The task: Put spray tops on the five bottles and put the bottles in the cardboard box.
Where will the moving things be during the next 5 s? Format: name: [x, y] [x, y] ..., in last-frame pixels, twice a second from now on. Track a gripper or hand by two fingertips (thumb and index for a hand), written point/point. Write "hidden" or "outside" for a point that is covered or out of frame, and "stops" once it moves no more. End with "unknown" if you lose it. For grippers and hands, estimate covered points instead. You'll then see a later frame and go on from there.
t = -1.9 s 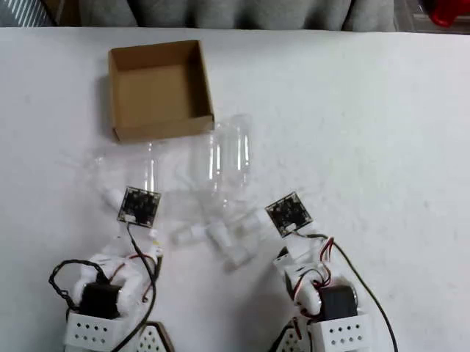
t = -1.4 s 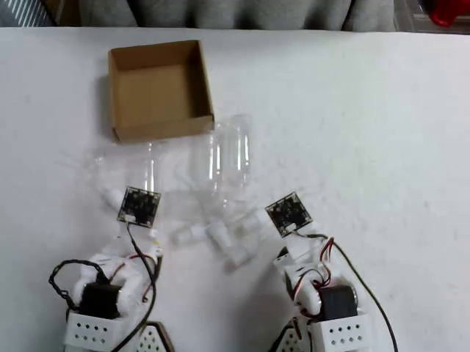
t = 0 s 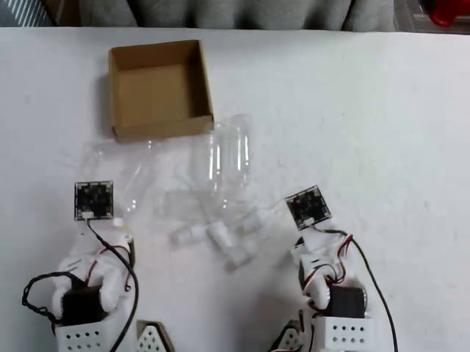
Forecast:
clear plastic bottle: [137, 185] [140, 189] [143, 194] stops
left gripper: [101, 211]/[122, 213] [105, 210]/[122, 212] [109, 209]/[122, 211] [110, 208]/[122, 210] [110, 208]/[122, 210] [111, 207]/[122, 210] [110, 207]/[122, 209] [95, 190]/[108, 192] [70, 163]/[85, 163] [74, 128]/[95, 127] [87, 102]/[115, 99]
right gripper: [298, 220]/[306, 216] [297, 213]/[306, 209] [297, 205]/[306, 202] [283, 158]/[292, 154] [269, 106]/[278, 103] [258, 89]/[267, 87] [267, 90]/[276, 88] [280, 92]/[289, 91] [284, 92]/[293, 91] stops
human hand: outside outside outside outside outside [264, 324]/[300, 307] [287, 324]/[323, 309] [304, 323]/[339, 311] [306, 322]/[342, 311] stops

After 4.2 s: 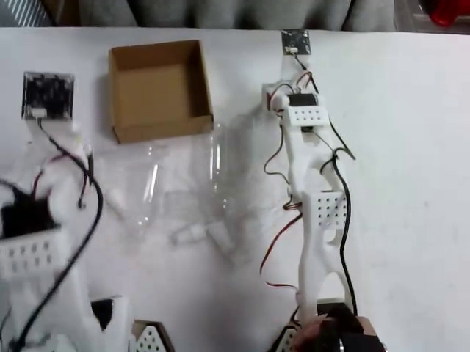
cardboard box: [161, 91] [161, 91] [165, 92] [183, 97] [202, 101] [203, 113] [202, 117] [201, 120] stops
clear plastic bottle: [126, 159] [126, 159] [126, 159] [125, 160] [123, 161] [118, 167] [116, 170] [114, 172] stops
clear plastic bottle: [144, 195] [144, 195] [144, 195] [144, 196] [144, 197] [139, 211] [139, 215] [136, 222] [133, 228] stops
clear plastic bottle: [209, 161] [209, 161] [211, 163] [221, 171] [231, 178] [232, 192] [232, 196] [232, 200] [233, 205] stops
clear plastic bottle: [242, 153] [242, 153] [244, 153] [253, 153] [262, 154] stops
white spray top: [218, 232] [218, 232] [218, 232] [216, 234] [214, 236] [211, 245] [211, 247] [210, 249] stops
white spray top: [255, 220] [255, 220] [255, 220] [256, 220] [257, 221] [265, 223] [266, 224] [268, 224] stops
left gripper: [66, 143]/[84, 143] [79, 117]/[103, 116] [95, 97]/[123, 95] [125, 101]/[144, 101] [154, 104]/[164, 106] [154, 118]/[166, 120] [153, 125]/[163, 126] [152, 126]/[163, 127] [147, 123]/[170, 130] [131, 117]/[162, 126] [119, 136]/[135, 164]

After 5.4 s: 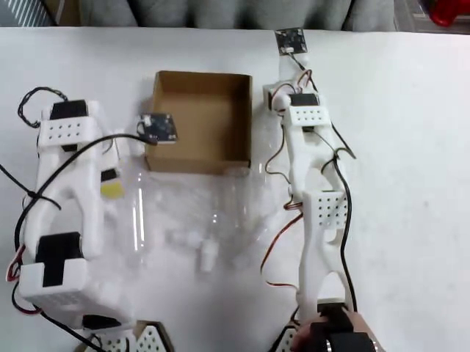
clear plastic bottle: [112, 175] [112, 175] [114, 174] [116, 174] [102, 178] [80, 182] [64, 185] [67, 187] [75, 188] [81, 187] [84, 186]
clear plastic bottle: [133, 228] [133, 228] [133, 229] [133, 230] [132, 237] [132, 242] stops
left gripper: [110, 150]/[114, 194] [120, 152]/[122, 183] [121, 152]/[126, 182] [119, 154]/[127, 185] [102, 158]/[115, 191] [72, 164]/[97, 182] [45, 171]/[79, 168] [44, 173]/[78, 165] [54, 171]/[88, 163] [64, 169]/[99, 164] [71, 168]/[108, 167]

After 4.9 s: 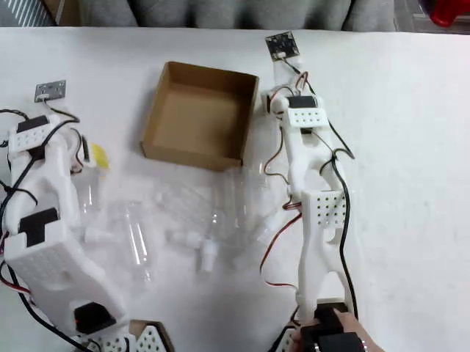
clear plastic bottle: [84, 187] [84, 182] [83, 174] [85, 161] [91, 154] [94, 144] [97, 137] [97, 138] [98, 139] [96, 138] [94, 138]
left gripper: [70, 169]/[107, 166] [73, 166]/[110, 169] [73, 161]/[106, 164] [72, 144]/[106, 142] [78, 136]/[112, 131] [82, 134]/[117, 128] [85, 132]/[121, 125] [85, 134]/[122, 127] [85, 136]/[123, 129] [83, 135]/[121, 128] [82, 134]/[120, 128]
right gripper: [282, 95]/[291, 93] [282, 95]/[291, 93] [280, 95]/[289, 93] [280, 94]/[289, 91] [286, 97]/[295, 95] [297, 105]/[307, 103] [306, 120]/[316, 118] [307, 165]/[318, 160] [308, 209]/[320, 202] [280, 234]/[285, 222] [251, 260]/[250, 243]

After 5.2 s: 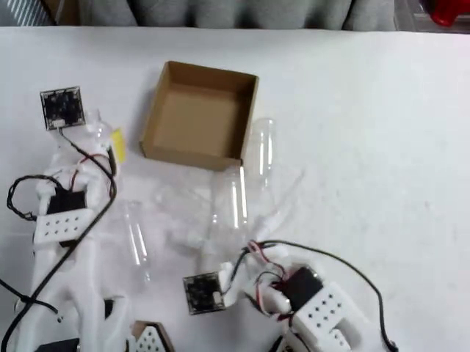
clear plastic bottle: [93, 137] [96, 139] [98, 140] [98, 140] [98, 140] [98, 140] [98, 140] [99, 141] stops
clear plastic bottle: [233, 205] [234, 198] [234, 193] stops
right gripper: [239, 270]/[236, 251] [239, 267]/[236, 252] [251, 261]/[250, 249] [312, 240]/[319, 230] [354, 227]/[364, 218] [391, 216]/[401, 208] [429, 205]/[439, 198] [423, 222]/[431, 214] [421, 220]/[430, 211] [418, 223]/[430, 212] [417, 225]/[430, 212]

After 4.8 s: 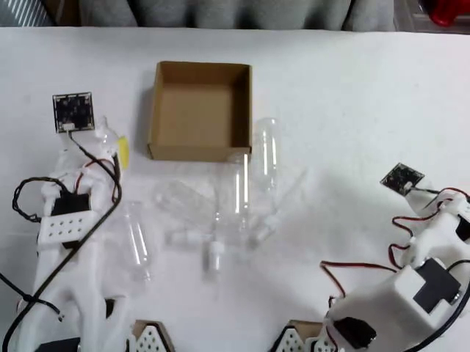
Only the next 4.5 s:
clear plastic bottle: [101, 143] [101, 143] [101, 143] [94, 133] [97, 124] [126, 139] [142, 148] [149, 153] [154, 154] [156, 149]
white spray top: hidden hidden hidden hidden hidden [162, 45] [166, 40] [173, 32] [175, 30] [168, 38]
left gripper: [87, 139]/[124, 135] [87, 139]/[124, 135] [87, 139]/[124, 135] [80, 126]/[118, 121] [81, 110]/[121, 107] [111, 119]/[153, 121] [127, 127]/[170, 131] [134, 135]/[177, 138] [139, 139]/[181, 140] [140, 138]/[181, 138]
right gripper: [415, 227]/[430, 213] [420, 223]/[432, 211] [422, 213]/[431, 204] [408, 175]/[419, 167] [333, 118]/[351, 109] [199, 74]/[226, 56] [150, 49]/[181, 30] [157, 38]/[188, 23] [159, 34]/[189, 21] [153, 42]/[182, 29]

